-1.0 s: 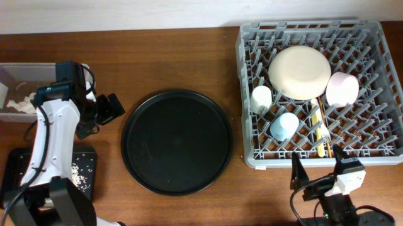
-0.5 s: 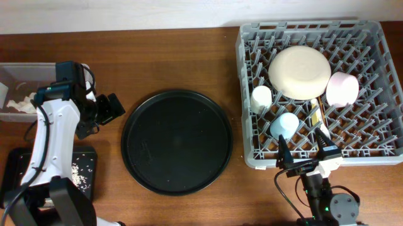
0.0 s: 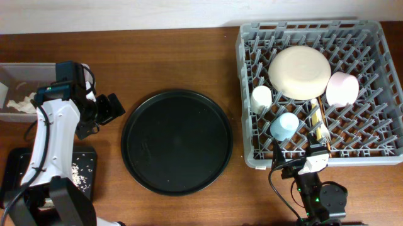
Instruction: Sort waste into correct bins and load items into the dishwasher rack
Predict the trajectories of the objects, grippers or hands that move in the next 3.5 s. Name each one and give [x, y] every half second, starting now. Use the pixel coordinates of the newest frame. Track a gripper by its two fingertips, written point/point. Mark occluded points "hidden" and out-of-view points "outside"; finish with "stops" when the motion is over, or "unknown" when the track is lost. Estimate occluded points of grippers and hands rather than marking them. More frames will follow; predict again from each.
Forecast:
robot's left gripper: [95, 130]/[122, 113] [95, 130]/[122, 113] [90, 125]/[117, 107] [78, 133]/[116, 123] [97, 142]/[132, 138] [107, 137]/[139, 138] [101, 145]/[135, 143] [101, 144]/[135, 143]

